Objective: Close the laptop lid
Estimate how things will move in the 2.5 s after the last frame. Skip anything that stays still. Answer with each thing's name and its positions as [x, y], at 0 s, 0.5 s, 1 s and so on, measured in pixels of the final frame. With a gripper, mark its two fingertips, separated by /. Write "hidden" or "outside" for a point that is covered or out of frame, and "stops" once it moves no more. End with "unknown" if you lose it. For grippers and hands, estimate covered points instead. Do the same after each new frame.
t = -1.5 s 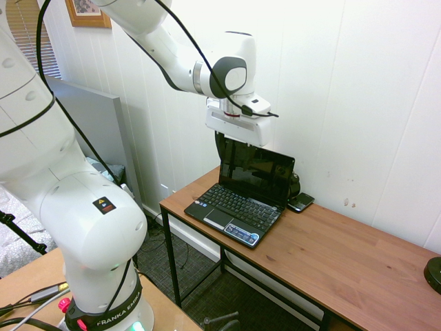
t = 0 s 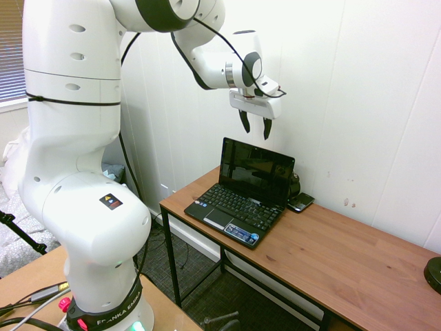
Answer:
black laptop: [243, 192] [243, 192] [243, 192] [242, 193] [239, 201] [235, 209]
gripper: [266, 136]/[249, 129] [265, 144]/[254, 139] [264, 145]/[259, 142] [260, 146]/[260, 146] [252, 158]/[252, 158] [238, 183]/[238, 183]

